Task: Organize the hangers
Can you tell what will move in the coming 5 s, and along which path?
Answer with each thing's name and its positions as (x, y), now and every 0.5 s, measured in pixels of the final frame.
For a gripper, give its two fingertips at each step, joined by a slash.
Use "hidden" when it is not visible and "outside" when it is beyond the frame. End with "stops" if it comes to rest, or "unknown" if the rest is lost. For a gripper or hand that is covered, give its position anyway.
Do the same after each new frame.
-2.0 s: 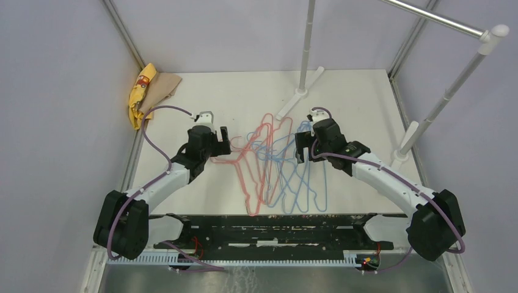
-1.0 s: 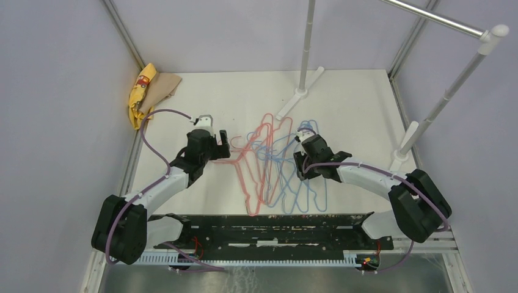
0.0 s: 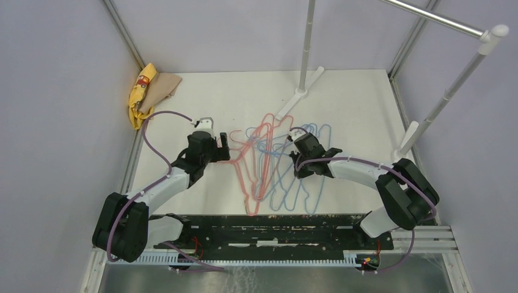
blue wire hanger: (308, 166) (308, 160) (326, 100) (345, 58) (360, 37) (371, 38) (357, 38) (352, 39) (376, 44) (361, 42) (363, 42)
blue wire hanger: (287, 164) (286, 164) (286, 164) (286, 164) (286, 164) (286, 164) (286, 164) (286, 164) (286, 164) (286, 163) (286, 150)
robot's right gripper: (295, 174)/(295, 174) (299, 163)/(299, 163) (309, 89)/(309, 89) (322, 56)/(322, 56) (346, 30)/(346, 30) (365, 35)/(365, 35) (361, 50)/(377, 59) (327, 81)/(344, 81) (273, 159)/(282, 155) (269, 174)/(275, 171) (277, 168)/(277, 168)

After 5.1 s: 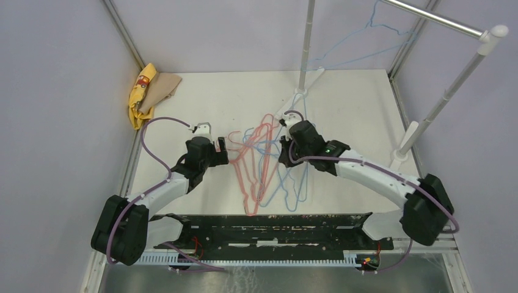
blue wire hanger: (364, 42) (363, 43) (364, 44) (367, 45) (366, 45) (366, 45) (367, 43) (365, 42) (343, 38) (321, 30) (319, 29)
blue wire hanger: (287, 146) (320, 126) (364, 110) (371, 81) (363, 69) (376, 54) (378, 50) (375, 44) (347, 38) (323, 30) (322, 29)
robot's right gripper: (280, 160)/(280, 160) (308, 145)/(308, 145) (335, 124)/(335, 124) (339, 89)/(339, 89) (341, 69)/(341, 69) (352, 57)/(352, 57) (374, 53)/(374, 53) (364, 48)/(364, 48) (337, 42)/(337, 42) (315, 31)/(315, 31) (306, 32)/(307, 33)

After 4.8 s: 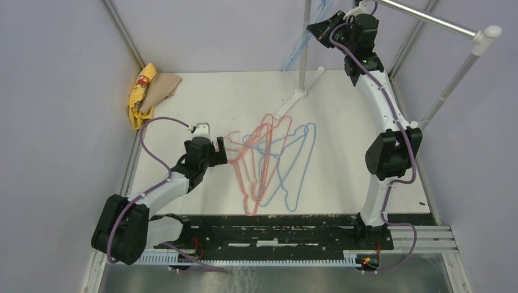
blue wire hanger: (312, 28) (334, 32) (321, 26) (330, 31) (332, 30) (329, 31) (326, 31) stops
blue wire hanger: (314, 28) (340, 32) (322, 26) (331, 31) (334, 30) (330, 31) (327, 31) stops
blue wire hanger: (278, 162) (278, 162) (278, 162) (278, 162) (278, 162) (278, 162) (278, 160) (278, 160) (278, 160) (276, 158) (297, 132)
robot's right gripper: (308, 29)/(308, 29) (304, 54)/(312, 59) (316, 60)/(330, 66) (295, 118)/(309, 120) (274, 164)/(284, 162) (277, 168)/(279, 168) (282, 167)/(284, 166) (266, 164)/(274, 162) (263, 172)/(267, 170) (266, 169)/(266, 169) (284, 145)/(284, 145)

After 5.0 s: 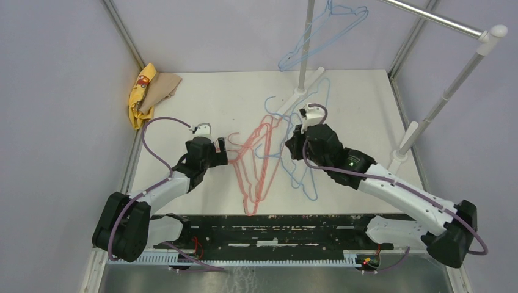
blue wire hanger: (299, 130) (344, 89) (349, 47) (346, 35) (337, 35) (332, 39) (338, 41) (331, 41) stops
blue wire hanger: (293, 156) (293, 156) (293, 156) (293, 156) (293, 156) (293, 156) (293, 156) (293, 156) (294, 157) (298, 161) (305, 155)
robot's right gripper: (287, 142)/(287, 142) (318, 102)/(318, 102) (328, 49)/(328, 49) (339, 35)/(339, 35) (328, 37)/(330, 38) (336, 56)/(351, 63) (305, 132)/(319, 132) (281, 166)/(290, 163) (284, 171)/(290, 168) (289, 170)/(289, 170) (295, 155)/(295, 155)

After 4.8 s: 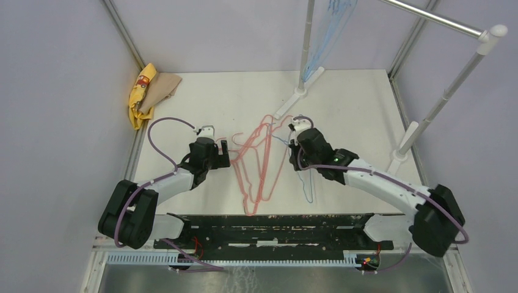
blue wire hanger: (300, 159) (316, 140) (332, 93) (348, 51) (353, 39) (351, 36) (350, 42) (346, 44) (349, 46) stops
robot's right gripper: (291, 160)/(291, 160) (315, 145)/(315, 145) (335, 94)/(335, 94) (339, 51)/(339, 51) (345, 38)/(345, 38) (347, 35)/(348, 35) (337, 53)/(354, 58) (322, 104)/(339, 105) (274, 156)/(285, 152) (253, 155)/(260, 152) (254, 157)/(259, 155)

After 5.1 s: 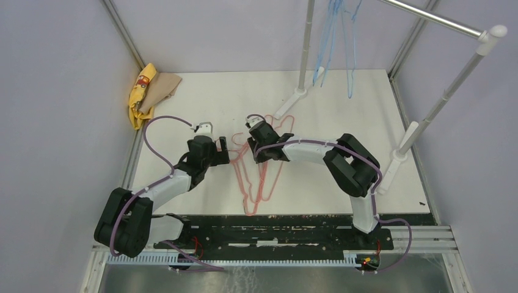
blue wire hanger: (350, 47) (347, 45) (343, 43) (345, 42) (342, 40) (346, 39) (345, 36) (348, 34) (350, 32) (348, 35) (346, 40)
pink wire hanger: (269, 155) (272, 152) (293, 146) (338, 130) (354, 102) (359, 65) (366, 49) (373, 42) (368, 40) (364, 41) (361, 42)
robot's right gripper: (255, 158)/(260, 156) (261, 158)/(261, 158) (281, 150)/(281, 150) (323, 136)/(323, 136) (332, 108)/(332, 108) (347, 61)/(347, 61) (354, 41)/(354, 41) (364, 33)/(364, 33) (361, 35)/(361, 35) (360, 51)/(369, 59) (284, 104)/(297, 101)

